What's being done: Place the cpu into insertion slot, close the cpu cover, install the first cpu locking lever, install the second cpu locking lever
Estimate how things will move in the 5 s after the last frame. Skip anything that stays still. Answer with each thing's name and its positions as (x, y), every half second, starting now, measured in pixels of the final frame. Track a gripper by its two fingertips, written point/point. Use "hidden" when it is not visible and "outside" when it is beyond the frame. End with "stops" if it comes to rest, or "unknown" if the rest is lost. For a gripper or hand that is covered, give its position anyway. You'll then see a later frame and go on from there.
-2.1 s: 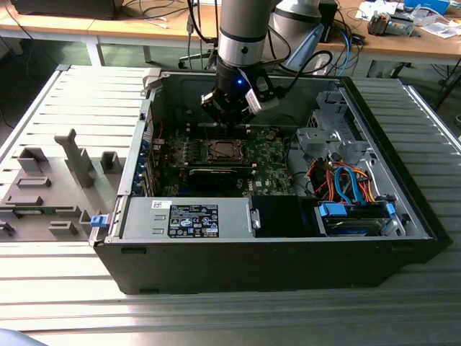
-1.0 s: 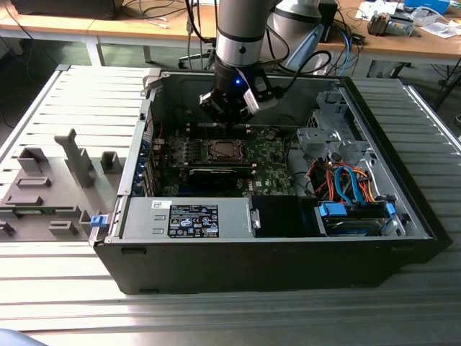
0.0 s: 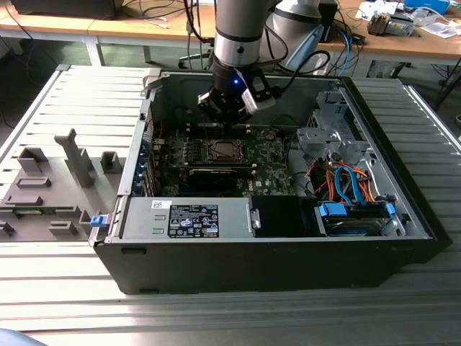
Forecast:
gripper: (226, 136)/(226, 136) (225, 136)/(225, 136) (225, 136)/(225, 136) (224, 136)/(224, 136) (222, 136)/(222, 136) (221, 136)/(220, 136) (218, 136)/(218, 136) (216, 136)/(216, 136) (214, 136)/(214, 136) (212, 136)/(211, 136) (210, 136)/(210, 136)

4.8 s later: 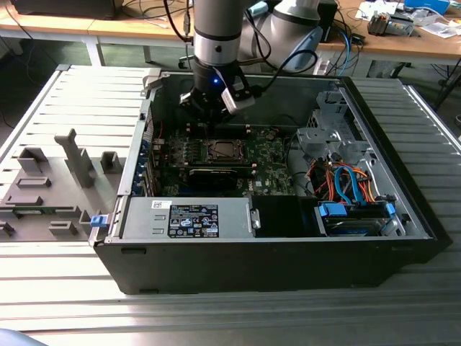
gripper: (211, 136)/(210, 136) (209, 136)/(209, 136) (207, 136)/(207, 136) (205, 136)/(205, 136) (203, 136)/(203, 136) (202, 136)/(202, 136) (202, 136)/(202, 136) stops

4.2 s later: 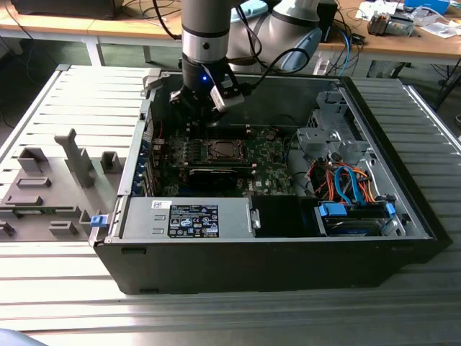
gripper: (202, 134)/(202, 134) (201, 133)/(201, 133) (200, 132)/(200, 132) (199, 130)/(199, 130) (198, 127)/(198, 127) (198, 125)/(197, 125) (198, 123)/(197, 123) (198, 122)/(197, 122) (200, 121)/(200, 121) (203, 121)/(202, 121) (206, 121)/(206, 121)

